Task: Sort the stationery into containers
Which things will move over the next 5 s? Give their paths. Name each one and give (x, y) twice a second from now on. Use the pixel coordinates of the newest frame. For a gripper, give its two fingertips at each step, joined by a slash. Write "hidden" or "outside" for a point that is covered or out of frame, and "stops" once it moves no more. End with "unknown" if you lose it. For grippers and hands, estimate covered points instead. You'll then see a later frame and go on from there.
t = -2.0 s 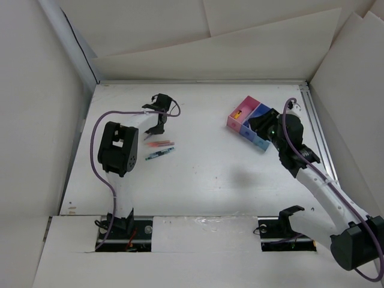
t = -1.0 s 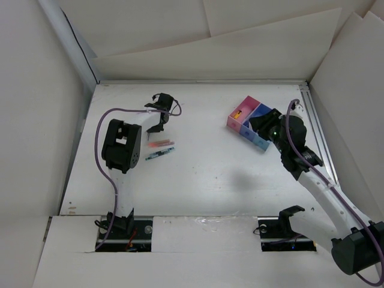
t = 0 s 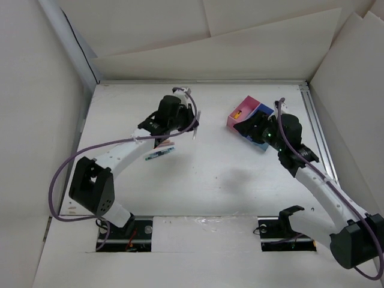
grey-purple pen: (196, 125) (225, 145) (230, 146) (231, 147) (237, 144) (258, 133) (268, 128) (270, 127) (266, 128) hidden hidden
left gripper: (196, 122)/(198, 125) (225, 142)/(227, 145) (230, 143)/(232, 146) (232, 144)/(233, 147) (233, 142)/(234, 145) (231, 138)/(233, 141) (211, 143)/(213, 146) (182, 155)/(186, 157) (163, 160)/(169, 158) (154, 162)/(161, 158) (154, 161)/(162, 158)
right gripper: (233, 125)/(242, 134) (230, 127)/(240, 137) (235, 128)/(241, 136) (234, 131)/(240, 137) (241, 130)/(246, 135) (264, 123)/(268, 128) (276, 119)/(280, 125) (279, 116)/(283, 124) (271, 112)/(274, 122) (267, 110)/(269, 122) (265, 111)/(267, 122)

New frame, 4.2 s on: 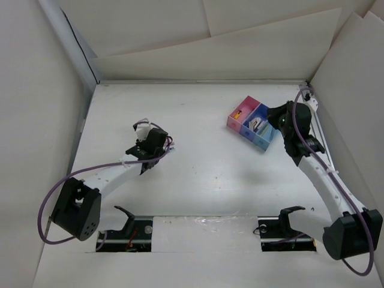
right gripper: (268, 110)/(269, 121) (266, 111)/(268, 122) (264, 112)/(266, 123) (263, 113)/(265, 124) (261, 113)/(264, 124) (259, 114)/(262, 125) (258, 115)/(261, 126) (256, 116)/(259, 127) (255, 117)/(258, 127) (253, 118)/(256, 128) (251, 119)/(255, 129)

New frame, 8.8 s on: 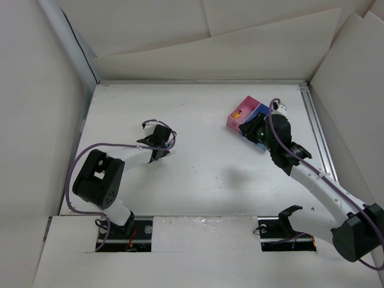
slim teal pen: (164, 152) (166, 158) (167, 164) (166, 162) (165, 160) (165, 157) (164, 155) (163, 152) (162, 150) stops
left gripper: (162, 156)/(170, 152) (168, 161)/(174, 157) (170, 164)/(175, 160) (168, 160)/(172, 157) (166, 157)/(168, 156) (164, 153)/(165, 154) (162, 149)/(162, 153) (160, 146)/(159, 152) (158, 142)/(156, 150) (157, 138)/(153, 149) (155, 138)/(152, 149)
right gripper: (239, 126)/(244, 135) (239, 126)/(244, 135) (239, 126)/(244, 135) (231, 129)/(236, 136) (221, 132)/(227, 138) (212, 135)/(218, 140) (202, 139)/(208, 141) (192, 142)/(199, 143) (183, 145)/(190, 145) (173, 149)/(180, 146) (174, 156)/(180, 153)

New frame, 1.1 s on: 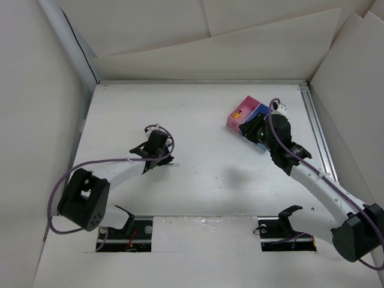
slim teal pen: (167, 164) (166, 161) (165, 159) (164, 157) (164, 154) (163, 152) (162, 150) stops
left gripper: (169, 163)/(174, 158) (167, 160)/(171, 157) (166, 156)/(168, 156) (164, 152)/(165, 154) (162, 148)/(162, 153) (160, 145)/(159, 151) (158, 141)/(156, 150) (157, 138)/(153, 149) (154, 138)/(151, 150) stops
right gripper: (239, 126)/(244, 135) (229, 129)/(234, 137) (219, 133)/(225, 138) (210, 136)/(216, 140) (200, 139)/(206, 142) (190, 143)/(197, 143) (181, 146)/(188, 145) (172, 149)/(179, 146) (174, 158)/(180, 155) (176, 167)/(182, 164) (174, 164)/(180, 160)

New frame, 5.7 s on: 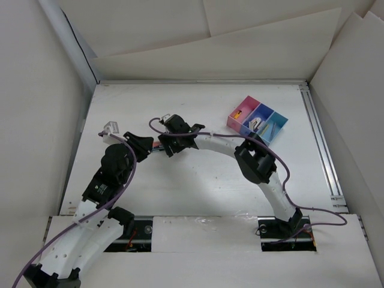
orange highlighter: (158, 143) (158, 143) (158, 143) (158, 143) (158, 143) (158, 141) (158, 136) (158, 130) (158, 126) stops
pink-purple highlighter: (162, 145) (162, 145) (162, 145) (162, 145) (162, 145) (162, 144) (161, 141) (161, 138) (162, 135) stops
blue patterned pen: (158, 151) (157, 151) (157, 151) (156, 154) (154, 157) (155, 160) (158, 162) (164, 168) (168, 174) hidden (262, 104)
left gripper: (154, 138)/(151, 150) (152, 137)/(150, 150) (151, 136)/(149, 149) (151, 136)/(149, 149) (150, 137)/(148, 150) (147, 137)/(145, 150) (144, 135)/(141, 150) (145, 136)/(142, 150) (147, 139)/(144, 152) (148, 139)/(146, 152) (159, 143)/(156, 154)
right gripper: (169, 157)/(176, 153) (170, 156)/(177, 151) (171, 154)/(178, 150) (168, 158)/(174, 156) (166, 162)/(172, 160) (166, 166)/(172, 163) (167, 171)/(173, 171) (172, 178)/(177, 181) (174, 182)/(179, 186) (179, 178)/(183, 181) (232, 135)/(236, 140)

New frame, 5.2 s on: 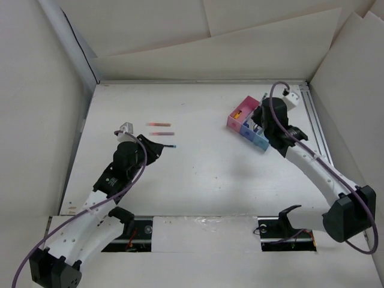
left gripper: (164, 145)/(160, 155) (172, 147)/(167, 157) (167, 150)/(166, 156) (160, 153)/(164, 154) (154, 157)/(162, 152) (152, 154)/(162, 152) (152, 150)/(161, 153) (153, 148)/(162, 152) (153, 146)/(163, 151) (152, 145)/(161, 150) (148, 146)/(158, 151)
right gripper: (252, 118)/(256, 124) (266, 121)/(271, 128) (256, 124)/(261, 132) (245, 127)/(250, 136) (234, 130)/(239, 140) (231, 131)/(236, 140) (231, 130)/(235, 140) (229, 131)/(234, 141) (228, 132)/(233, 141) stops

